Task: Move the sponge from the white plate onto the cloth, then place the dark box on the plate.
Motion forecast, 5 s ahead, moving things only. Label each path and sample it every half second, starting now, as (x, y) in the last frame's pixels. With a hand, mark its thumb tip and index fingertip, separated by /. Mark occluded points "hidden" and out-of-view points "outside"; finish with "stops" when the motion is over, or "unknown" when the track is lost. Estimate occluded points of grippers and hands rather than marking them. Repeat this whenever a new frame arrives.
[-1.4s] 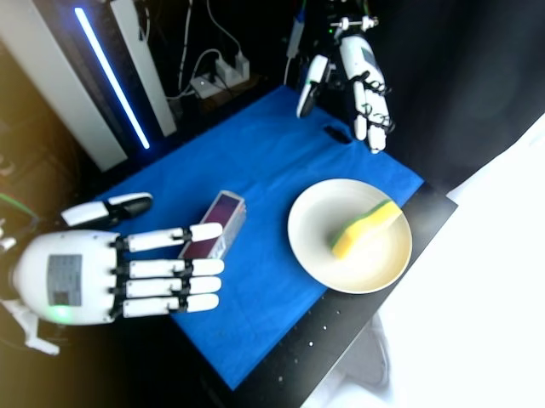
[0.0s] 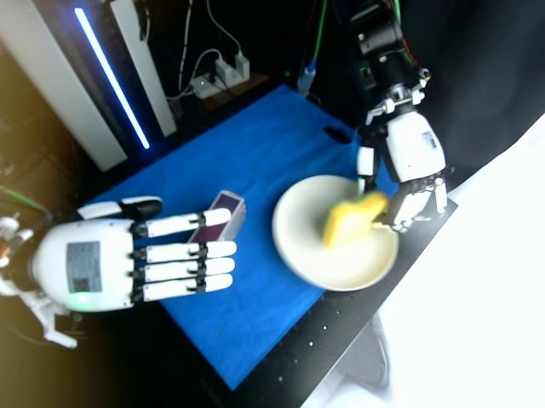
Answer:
yellow sponge: (354, 219) (341, 196) (317, 135) (267, 121) (264, 121) (235, 137) (227, 140) stops
white plate: (336, 233) (323, 236) stops
dark purple box: (213, 230) (213, 230) (213, 230) (213, 230) (213, 230) (213, 230) (213, 229) (213, 228) (214, 226) (247, 177) (311, 174)
left robot hand: (160, 205)/(229, 215) (162, 201)/(231, 214) (163, 201)/(232, 215) (165, 205)/(232, 214) (165, 204)/(232, 214) (164, 204)/(232, 214) (171, 214)/(229, 225) (179, 227)/(225, 239) (187, 240)/(221, 253) (217, 191)/(259, 203) (288, 187)/(332, 198)
right robot hand: (363, 195)/(377, 224) (355, 173)/(367, 206) (336, 116)/(345, 152) (290, 108)/(288, 140) (284, 110)/(283, 144) (271, 108)/(298, 153) (270, 101)/(317, 138) (273, 94)/(336, 118) (275, 87)/(355, 98) (279, 88)/(360, 100) (282, 90)/(364, 101)

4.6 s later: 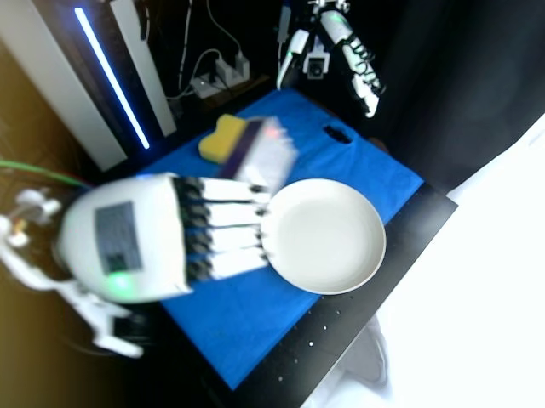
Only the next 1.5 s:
dark purple box: (255, 167) (325, 176) (322, 203) (320, 214)
left robot hand: (224, 181)/(267, 192) (304, 189)/(348, 200) (286, 178)/(373, 189) (215, 150)/(302, 149)
right robot hand: (279, 88)/(360, 100) (283, 90)/(364, 101) (275, 90)/(357, 100) (272, 79)/(361, 95)

